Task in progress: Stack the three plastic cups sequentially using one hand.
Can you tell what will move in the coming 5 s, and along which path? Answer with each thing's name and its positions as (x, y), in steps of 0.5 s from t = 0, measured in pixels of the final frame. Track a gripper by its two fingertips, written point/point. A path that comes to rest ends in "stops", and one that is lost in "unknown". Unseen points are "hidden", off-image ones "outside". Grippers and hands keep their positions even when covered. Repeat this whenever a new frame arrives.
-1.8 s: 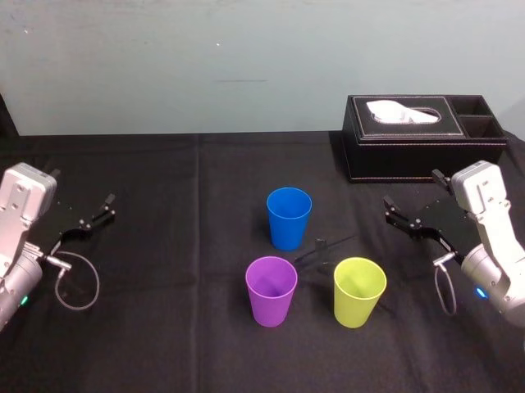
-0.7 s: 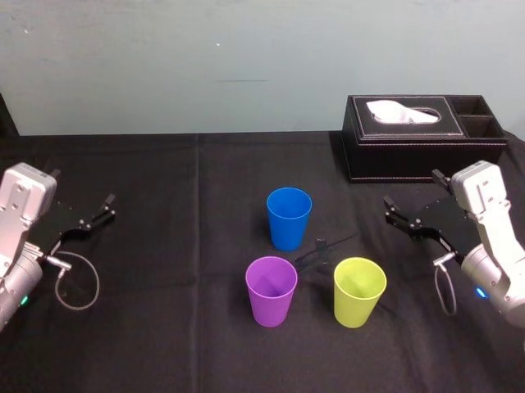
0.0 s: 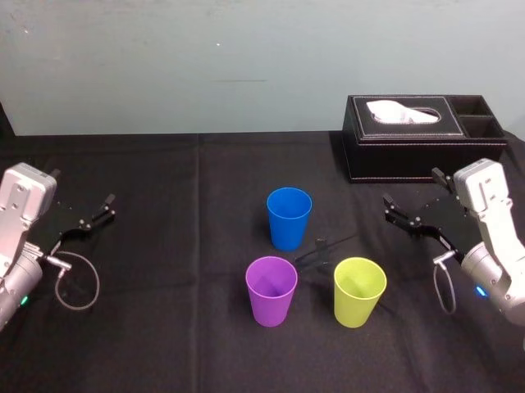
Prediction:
robot's right gripper: (384, 192)/(429, 169) (404, 174)/(452, 151) (414, 195)/(460, 166) (419, 231)/(460, 195) (397, 283)/(433, 242) (380, 316)/(413, 274) (370, 322)/(403, 281) (363, 318)/(395, 280) (356, 316)/(388, 279) (344, 311)/(376, 276) (335, 299)/(367, 265)

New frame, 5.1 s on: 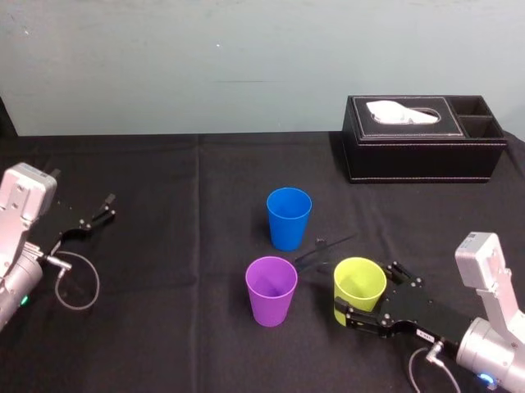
lime green plastic cup: (358, 292) (360, 290) (361, 289) (365, 274) (376, 237) (370, 205) (338, 186) (314, 179) (305, 177) (295, 176) (291, 178)
robot's right gripper: (333, 297)/(365, 263) (334, 295)/(365, 264) (337, 292)/(361, 266) (337, 292)/(361, 267) (354, 256)/(381, 231) (347, 201)/(376, 176) (310, 189)/(339, 164) (287, 182)/(316, 157) (278, 180)/(306, 157) (271, 179)/(299, 156) (268, 180)/(296, 158)

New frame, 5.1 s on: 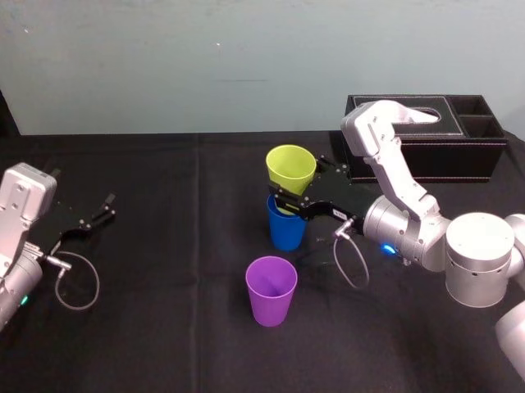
lime green plastic cup: (290, 179) (290, 190) (289, 201) (289, 212) stops
robot's right gripper: (268, 181)/(296, 159) (267, 188)/(294, 166) (267, 193)/(294, 171) (264, 196)/(299, 167) (263, 197)/(300, 167) (279, 194)/(316, 161) (313, 236)/(346, 198) (307, 294)/(335, 251) (289, 310)/(316, 266) (276, 314)/(302, 269) (263, 311)/(288, 267)

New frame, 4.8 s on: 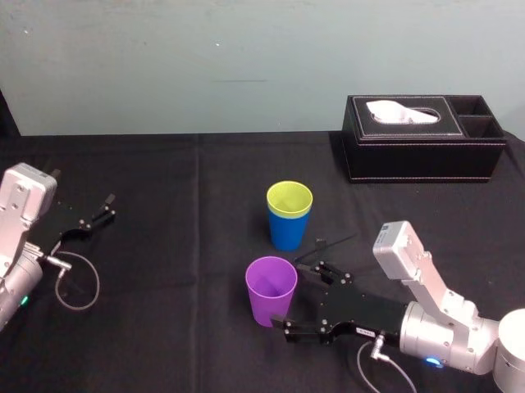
purple plastic cup: (271, 291) (271, 291) (269, 292) (268, 292) (272, 287) (288, 262) (314, 219) (333, 183) (318, 175) (305, 169) (298, 173)
robot's right gripper: (268, 314)/(293, 270) (255, 310)/(280, 267) (252, 309)/(276, 269) (255, 304)/(274, 273) (256, 303)/(274, 272) (275, 275)/(297, 247) (312, 220)/(337, 194) (316, 186)/(344, 162) (300, 176)/(327, 154) (286, 174)/(313, 152) (279, 177)/(305, 155)

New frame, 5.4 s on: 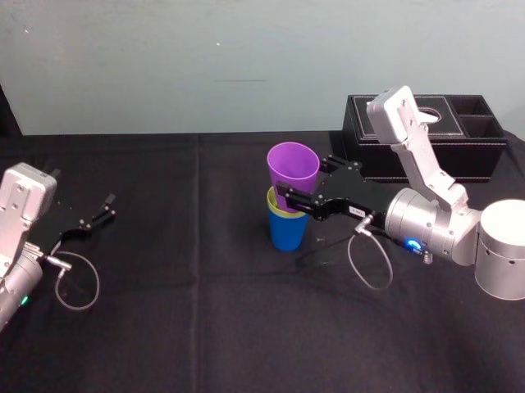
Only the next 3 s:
purple plastic cup: (293, 176) (290, 179) (290, 183) (290, 190) (290, 203) stops
robot's right gripper: (276, 181)/(302, 159) (274, 184)/(300, 162) (274, 187)/(299, 166) (274, 188)/(301, 166) (271, 191)/(305, 163) (284, 188)/(319, 160) (332, 181)/(371, 157)

